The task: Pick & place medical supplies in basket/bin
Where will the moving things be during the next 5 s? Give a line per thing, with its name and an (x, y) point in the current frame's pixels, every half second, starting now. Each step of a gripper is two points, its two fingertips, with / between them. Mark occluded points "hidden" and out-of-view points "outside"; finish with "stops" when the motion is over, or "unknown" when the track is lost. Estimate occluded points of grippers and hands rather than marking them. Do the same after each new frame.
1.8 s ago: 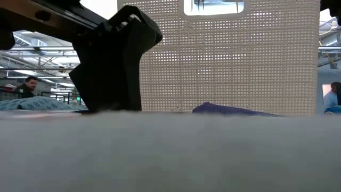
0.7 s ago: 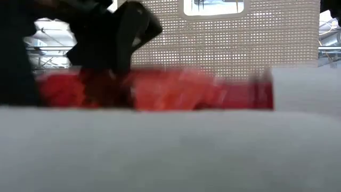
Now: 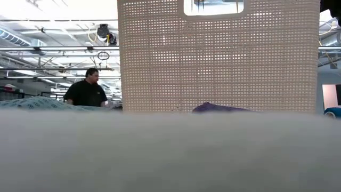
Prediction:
robot's left gripper: outside outside outside outside outside (204, 5)/outside (223, 65)/(225, 58) (222, 101)/(225, 97) (219, 105)/(222, 102) (217, 68)/(220, 59) outside

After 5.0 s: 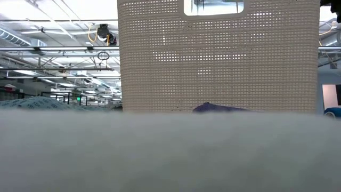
robot's left gripper: outside outside outside (120, 9)/(120, 9) (118, 28)/(118, 28) (116, 27)/(115, 27) (116, 27)/(115, 27) (116, 27)/(115, 27) stops
robot's right gripper: outside outside outside outside outside outside (320, 52)/(308, 56) (336, 87)/(325, 88) (317, 86)/(317, 87) outside/(338, 72) (329, 57)/(329, 67)

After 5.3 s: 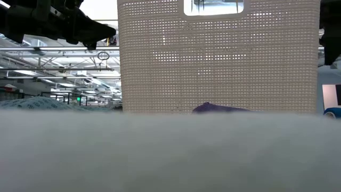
beige perforated basket: (219, 52) (219, 52) (219, 52) (219, 52) (219, 52) (212, 53) (194, 54) (191, 54) (191, 54) (196, 53) (205, 52)
robot's left gripper: (116, 30)/(115, 29) (116, 30)/(115, 29) (116, 29)/(115, 28) (116, 29)/(115, 28) (116, 29)/(115, 28) (116, 28)/(115, 27) (116, 27)/(115, 26) (118, 28)/(118, 27) (107, 3)/(106, 1) outside outside
robot's right gripper: (331, 58)/(332, 68) (310, 49)/(307, 56) (298, 45)/(296, 50) (319, 45)/(319, 45) (302, 56)/(301, 56) (265, 58)/(265, 58) (247, 61)/(247, 61) (255, 40)/(255, 40) outside outside outside

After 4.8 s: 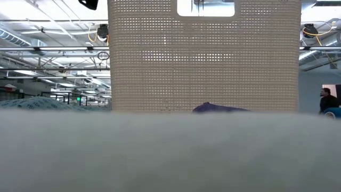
beige perforated basket: (205, 52) (205, 52) (185, 54) (172, 62) (170, 62) (170, 62) (170, 62) (170, 62) (167, 63) (163, 63) (162, 63)
robot's right gripper: outside outside (281, 15)/(281, 15) (248, 41)/(248, 41) (260, 10)/(260, 10) (311, 46)/(311, 46) (329, 81)/(327, 81) (338, 88)/(333, 85) (333, 95)/(330, 91) outside outside/(337, 106)

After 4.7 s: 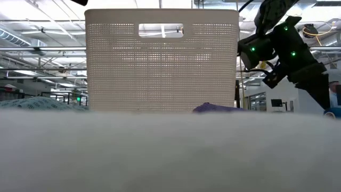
blue bandage roll: (335, 115) (335, 115) (335, 115) (335, 115) (335, 113) (332, 104) (306, 83) (272, 63) (222, 12) (198, 2) hidden
robot's right gripper: (335, 111)/(332, 107) outside/(339, 104) outside outside outside outside (313, 89)/(312, 85) (276, 67)/(278, 65) (218, 7)/(219, 14) (200, 3)/(200, 9) (177, 25)/(176, 30)

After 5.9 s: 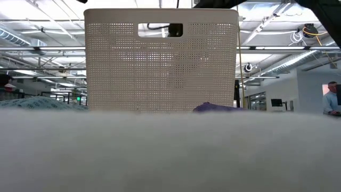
robot's right gripper: (179, 84)/(176, 85) (183, 112)/(179, 112) (187, 119)/(182, 120) (188, 110)/(181, 111) (181, 80)/(176, 82) (202, 1)/(199, 5) outside outside outside (296, 7)/(296, 7) (295, 8)/(295, 8)

